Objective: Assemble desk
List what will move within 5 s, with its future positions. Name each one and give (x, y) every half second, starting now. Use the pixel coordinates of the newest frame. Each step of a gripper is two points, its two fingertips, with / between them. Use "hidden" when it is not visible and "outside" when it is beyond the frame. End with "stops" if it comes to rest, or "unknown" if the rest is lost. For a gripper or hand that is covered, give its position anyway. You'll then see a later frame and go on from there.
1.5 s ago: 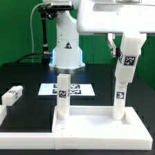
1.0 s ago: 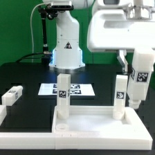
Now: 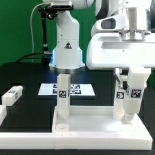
white desk leg: (135, 93) (136, 97) (136, 101) (137, 102) (137, 103) (135, 106) (133, 108) stops
gripper: (127, 88)/(139, 88) (125, 95)/(138, 95) (129, 96)/(141, 96) (130, 97)/(142, 97) (129, 98)/(141, 98) (127, 100)/(139, 100) (126, 103)/(137, 103) (120, 103)/(143, 103) (118, 103)/(145, 103) (118, 103)/(145, 103) (121, 85)/(149, 85)

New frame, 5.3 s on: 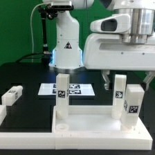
gripper: (113, 88)/(142, 89) (110, 93)/(139, 94) (122, 98)/(150, 99) (128, 98)/(142, 100) (126, 96)/(137, 100) (134, 96)/(140, 100) (134, 96)/(138, 100) (123, 91)/(144, 102) (122, 93)/(149, 102) (125, 97)/(146, 102) (129, 98)/(142, 102)

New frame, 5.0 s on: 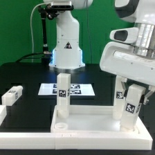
white desk leg: (132, 108) (129, 108) (130, 108) (130, 108) (130, 108) (130, 108) (130, 108) (128, 108) (128, 108) (130, 109) (128, 109)
gripper: (129, 98)/(142, 102) (127, 99)/(133, 102) (128, 99)/(132, 103) (121, 98)/(143, 102) (118, 100)/(147, 102) (125, 100)/(143, 101) (124, 98)/(135, 100) (119, 98)/(124, 101) (121, 97)/(145, 100) (118, 98)/(146, 99) (115, 99)/(137, 98)

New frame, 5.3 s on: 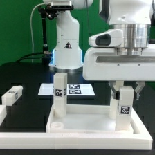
white desk leg: (124, 109) (129, 109) (127, 109) (127, 109) (127, 109) (128, 109) (130, 109) stops
white desk top: (89, 119) (93, 120) (92, 119) (92, 119) (92, 119) (93, 119) stops
gripper: (120, 99)/(132, 99) (125, 98)/(136, 100) (126, 97)/(131, 101) (121, 98)/(139, 107) (117, 99)/(145, 103) (120, 97)/(146, 98) (125, 97)/(138, 98) (123, 96)/(129, 99) (125, 95)/(127, 99) (127, 94)/(124, 98) (127, 92)/(122, 99)

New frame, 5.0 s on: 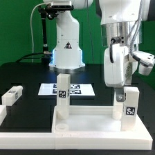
gripper: (127, 92)/(122, 99) (110, 79)/(106, 83) (105, 78)/(103, 82) (80, 69)/(85, 70) (67, 70)/(82, 69) (19, 63)/(39, 61) (16, 67)/(36, 65) (3, 79)/(21, 79) (2, 84)/(21, 81) (0, 91)/(20, 88) outside/(18, 96)

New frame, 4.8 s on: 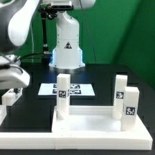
white desk leg: (12, 95) (12, 95) (13, 96) (13, 96) (14, 95) (14, 93) (12, 85) (9, 73) (5, 72) (8, 75) (14, 75)
gripper: outside/(16, 91) outside/(17, 96) (5, 97)/(22, 98) (6, 98)/(17, 99) (8, 98)/(15, 99) (8, 98)/(15, 99) (7, 79)/(16, 78) (3, 78)/(13, 77) outside/(3, 69) outside/(12, 66) (4, 62)/(18, 63)

